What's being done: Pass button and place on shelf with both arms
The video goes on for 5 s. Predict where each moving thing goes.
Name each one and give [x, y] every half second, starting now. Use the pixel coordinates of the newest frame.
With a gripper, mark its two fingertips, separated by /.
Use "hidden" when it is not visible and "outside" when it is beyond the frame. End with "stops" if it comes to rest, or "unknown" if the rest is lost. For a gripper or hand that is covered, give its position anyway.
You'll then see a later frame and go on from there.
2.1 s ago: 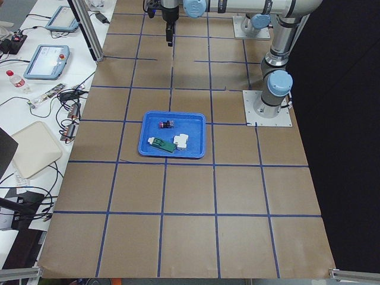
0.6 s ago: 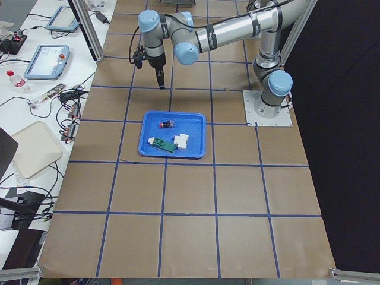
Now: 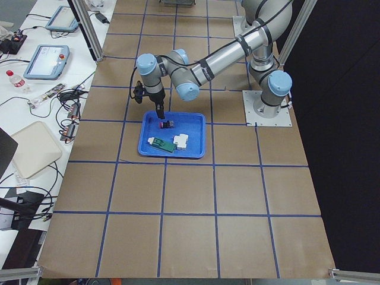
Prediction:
red and black push button: [167, 125] [167, 125] [166, 125] [165, 124] [151, 108] [149, 68] [150, 28] hidden hidden hidden hidden
robot's left gripper: [164, 123]/[164, 109] [168, 127]/[167, 115] [169, 128]/[169, 119] [168, 127]/[168, 121] [151, 114]/[154, 108] [144, 73]/[150, 71] [148, 31]/[155, 31] [154, 2]/[161, 3] outside outside outside

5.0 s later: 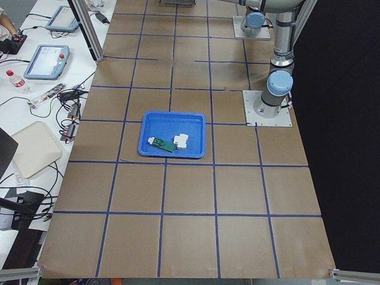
robot's left gripper: outside outside outside outside outside outside outside outside [147, 18]/[164, 18] [149, 36]/[165, 31] [157, 44]/[168, 34]

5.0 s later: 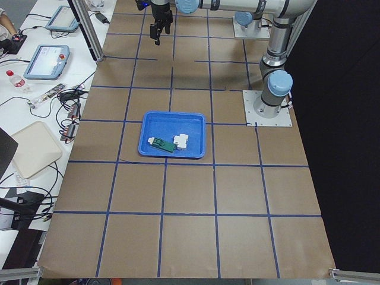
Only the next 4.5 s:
robot's left gripper: [157, 44]/[168, 34] [162, 45]/[165, 33] stops

